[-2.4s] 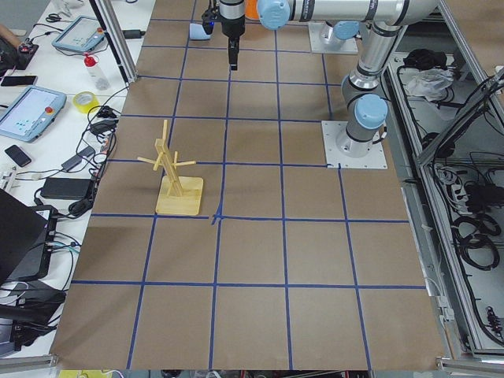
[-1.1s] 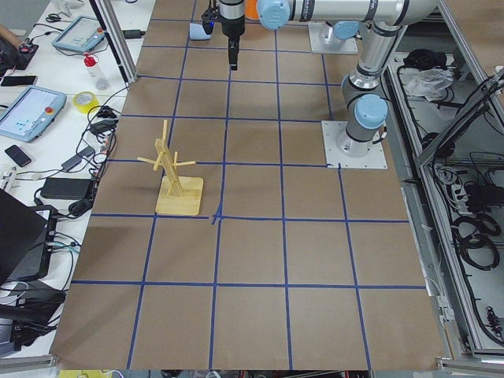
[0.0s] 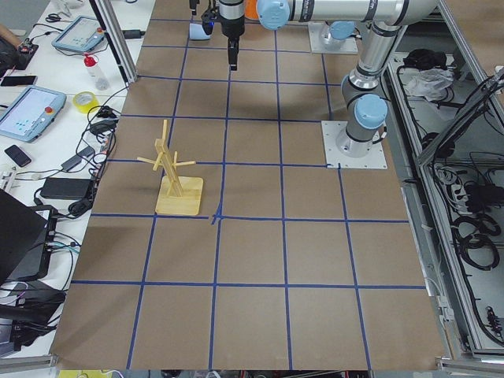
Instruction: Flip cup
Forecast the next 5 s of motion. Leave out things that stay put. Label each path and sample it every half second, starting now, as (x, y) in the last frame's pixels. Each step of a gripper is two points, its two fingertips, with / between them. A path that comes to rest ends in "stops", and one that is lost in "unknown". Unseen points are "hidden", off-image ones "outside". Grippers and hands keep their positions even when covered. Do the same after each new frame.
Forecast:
light blue cup: (200, 31) (200, 31) (200, 31) (200, 31) (200, 31) (200, 31) (199, 29) (199, 28) (201, 28) (204, 33) (207, 45)
robot's right gripper: (196, 16)/(199, 6) (194, 29)/(197, 19) (193, 34)/(196, 25) (195, 39)/(197, 29) (197, 42)/(198, 33) (198, 43)/(198, 34) (198, 40)/(198, 36) (197, 37)/(197, 35) (199, 36)/(199, 34) (201, 41)/(201, 39) (206, 54)/(204, 52)

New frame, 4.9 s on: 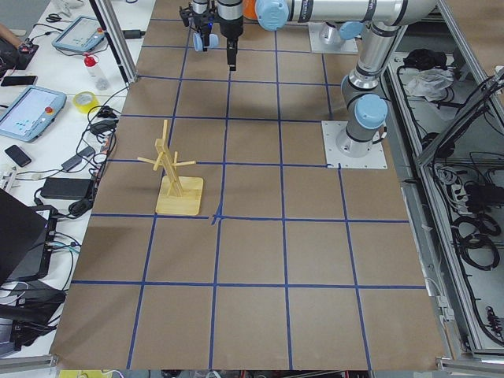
light blue cup: (206, 42) (209, 54) (212, 67) (218, 78) (224, 83) stops
robot's right gripper: (204, 51)/(203, 48) (209, 63)/(206, 60) (214, 74)/(210, 73) (223, 86)/(219, 86) (228, 90)/(223, 89) (227, 90)/(223, 90) (228, 91)/(224, 90) (229, 92)/(224, 91) (233, 91)/(221, 91) (236, 90)/(219, 90) (236, 89)/(218, 88)

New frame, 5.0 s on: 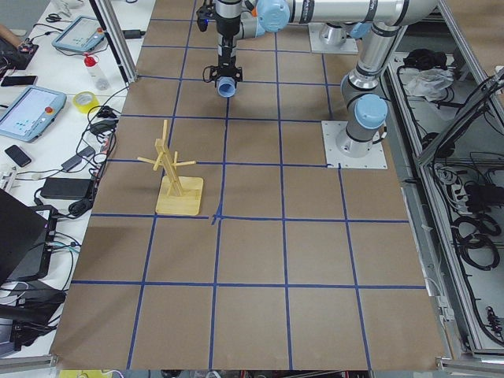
robot's right gripper: (236, 89)/(218, 88) (235, 84)/(217, 82) (233, 65)/(215, 62) (233, 34)/(215, 29) (235, 15)/(219, 9) (236, 1)/outside outside outside outside outside outside

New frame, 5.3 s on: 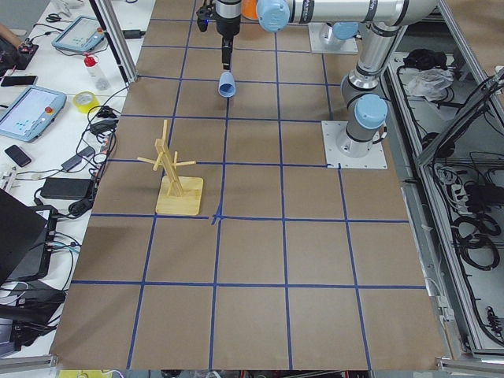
light blue cup: (227, 84) (227, 84) (227, 84) (227, 84) (227, 84) hidden hidden hidden hidden (215, 81) (199, 77)
robot's left gripper: (227, 70)/(228, 53) (227, 70)/(228, 53) (227, 70)/(228, 53) (224, 76)/(225, 59) (218, 87)/(220, 67) (221, 93)/(221, 73) (226, 93)/(225, 74) (226, 90)/(226, 73) (226, 81)/(225, 77) (219, 74)/(219, 72) (202, 69)/(202, 67)

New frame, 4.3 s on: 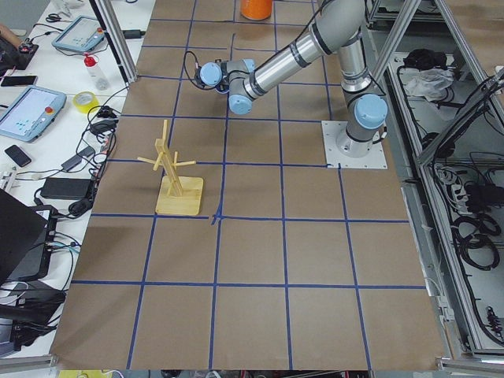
light blue cup: (221, 82) (205, 79) (193, 84) (189, 108) (186, 129) (189, 129) stops
robot's left gripper: (224, 77)/(223, 75) (211, 69)/(211, 67) (187, 76)/(187, 74) (188, 103)/(188, 102) (188, 122)/(189, 120) (191, 121)/(192, 119) (193, 124)/(193, 123) (192, 124)/(192, 123) (189, 124)/(193, 113) (196, 96)/(203, 81) (214, 69)/(222, 55)

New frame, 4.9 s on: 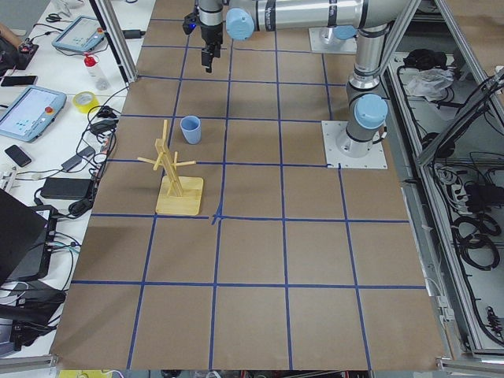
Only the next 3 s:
robot's left gripper: (209, 74)/(216, 60) (226, 68)/(233, 55) (228, 69)/(234, 55) (231, 67)/(236, 52) (232, 62)/(237, 46) (230, 62)/(233, 47) (230, 63)/(233, 48)

